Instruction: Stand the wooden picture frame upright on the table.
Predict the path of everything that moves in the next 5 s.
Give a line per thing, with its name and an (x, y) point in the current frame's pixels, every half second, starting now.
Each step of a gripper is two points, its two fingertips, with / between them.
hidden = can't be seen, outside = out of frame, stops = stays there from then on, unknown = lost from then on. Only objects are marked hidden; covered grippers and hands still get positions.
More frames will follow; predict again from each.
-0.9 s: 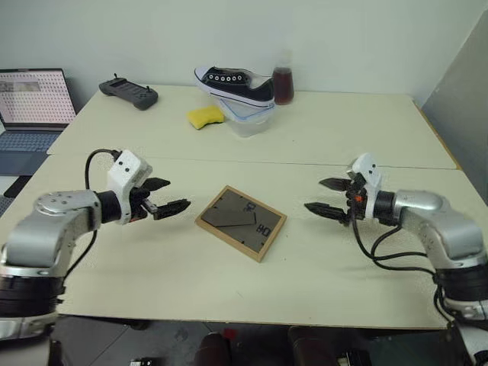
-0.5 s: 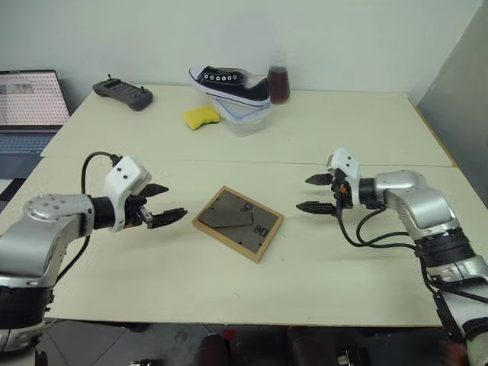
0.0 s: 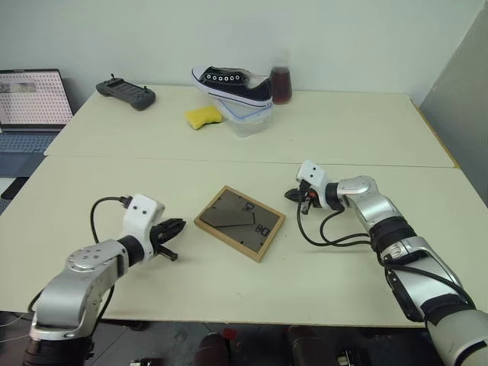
wooden picture frame: (241, 222) (245, 242) (247, 252) (246, 253) (248, 255) (253, 259) (258, 264) (249, 265) (247, 257) (247, 233) (246, 206)
left gripper: (183, 220)/(186, 223) (217, 213)/(219, 216) (213, 211)/(215, 214) (206, 233)/(209, 237) (213, 259)/(216, 261) (229, 270)/(233, 272) (246, 281)/(250, 282) (246, 282)/(251, 283) (243, 272)/(248, 273) (243, 249)/(247, 249) (243, 223)/(248, 222)
right gripper: (284, 194)/(286, 197) (281, 220)/(281, 223) (291, 219)/(291, 222) (302, 232)/(303, 234) (296, 250)/(297, 253) (292, 256)/(293, 259) (288, 262)/(290, 265) (280, 257)/(281, 260) (291, 227)/(292, 229) (281, 205)/(279, 217) (265, 188)/(257, 211)

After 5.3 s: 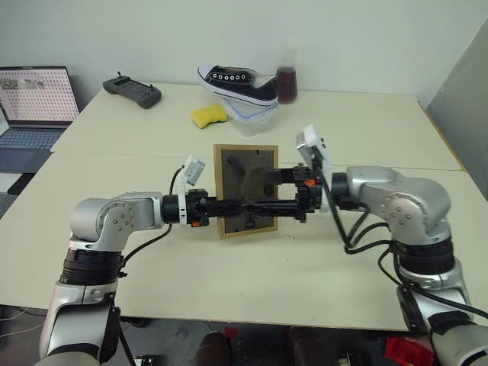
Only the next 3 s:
wooden picture frame: (246, 190) (251, 199) (254, 207) (260, 214) (264, 209) (268, 182) (260, 173)
left gripper: (243, 208)/(248, 207) (246, 213)/(251, 211) (246, 219)/(252, 217) (251, 225)/(257, 222) (247, 218)/(251, 217) (217, 191)/(223, 200) (207, 194)/(233, 213)
right gripper: (255, 177)/(244, 207) (274, 169)/(264, 202) (288, 154)/(278, 188) (276, 168)/(277, 190) (275, 178)/(278, 187) (277, 176)/(278, 181) (257, 201)/(263, 197)

